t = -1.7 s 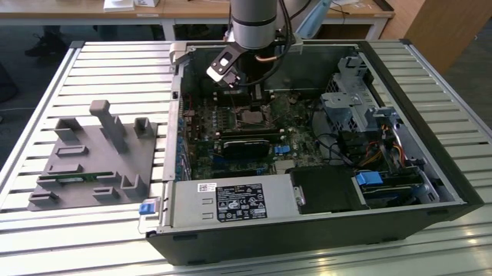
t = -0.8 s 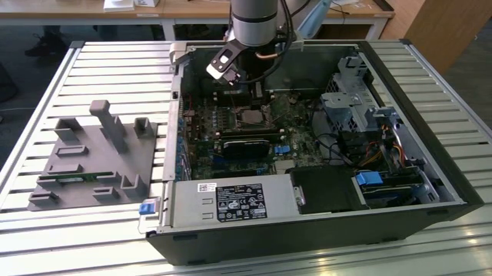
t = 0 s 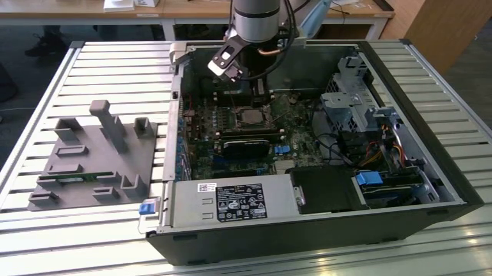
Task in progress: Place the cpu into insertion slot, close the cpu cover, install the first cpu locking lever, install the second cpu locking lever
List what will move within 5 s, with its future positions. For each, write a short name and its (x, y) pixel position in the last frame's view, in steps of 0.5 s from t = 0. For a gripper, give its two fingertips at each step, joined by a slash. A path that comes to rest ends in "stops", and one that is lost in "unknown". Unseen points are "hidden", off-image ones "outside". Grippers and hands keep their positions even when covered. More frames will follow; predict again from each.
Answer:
gripper: (257, 110)/(257, 110) (258, 107)/(258, 106) (259, 103)/(259, 103) (259, 102)/(259, 102) (260, 102)/(260, 102) (261, 102)/(261, 102) (263, 102)/(263, 102) (263, 102)/(263, 102) (264, 102)/(264, 102) (265, 102)/(265, 102) (268, 102)/(268, 102)

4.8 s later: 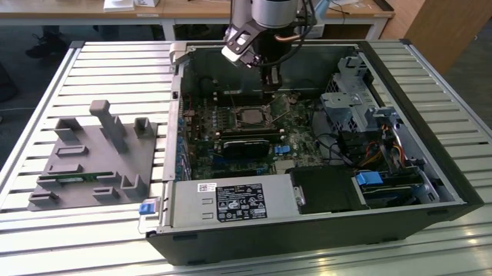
gripper: (267, 102)/(267, 102) (271, 102)/(271, 102) (275, 101)/(275, 101) (278, 101)/(278, 101) (279, 102)/(279, 101) (283, 102)/(283, 101) (286, 102)/(285, 102) (289, 102)/(289, 102) (291, 102)/(291, 102) (293, 102)/(293, 102) (296, 102)/(296, 102)

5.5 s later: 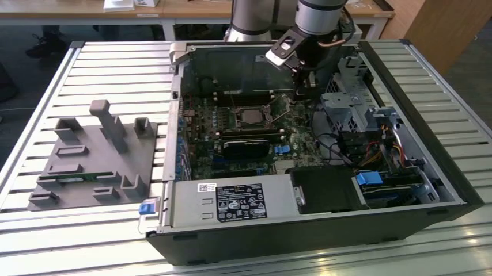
metal cpu cover: (278, 108) (278, 108) (277, 108) (275, 107) (273, 106) (270, 105) (268, 105) (264, 105) (254, 112) (251, 115) (251, 115)
gripper: (297, 103)/(297, 103) (296, 105)/(296, 105) (293, 106)/(292, 105) (288, 106)/(288, 106) (284, 106)/(284, 106) (280, 107)/(280, 107) (277, 108)/(277, 108) (273, 109)/(273, 109) (271, 110)/(271, 110) (269, 112)/(269, 111) (266, 113)/(266, 113)

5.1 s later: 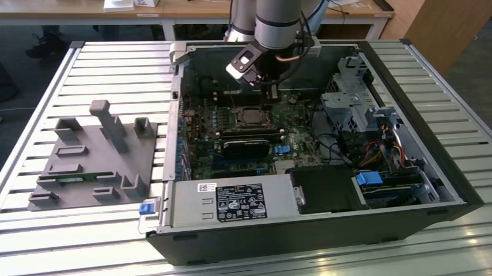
gripper: (265, 113)/(265, 113) (263, 113)/(263, 113) (261, 114)/(261, 113) (260, 114)/(260, 114) (257, 114)/(257, 114) (255, 114)/(255, 114) (253, 114)/(253, 114) (252, 114)/(252, 114) (251, 114)/(251, 114) (252, 112)/(252, 112) (252, 109)/(252, 109)

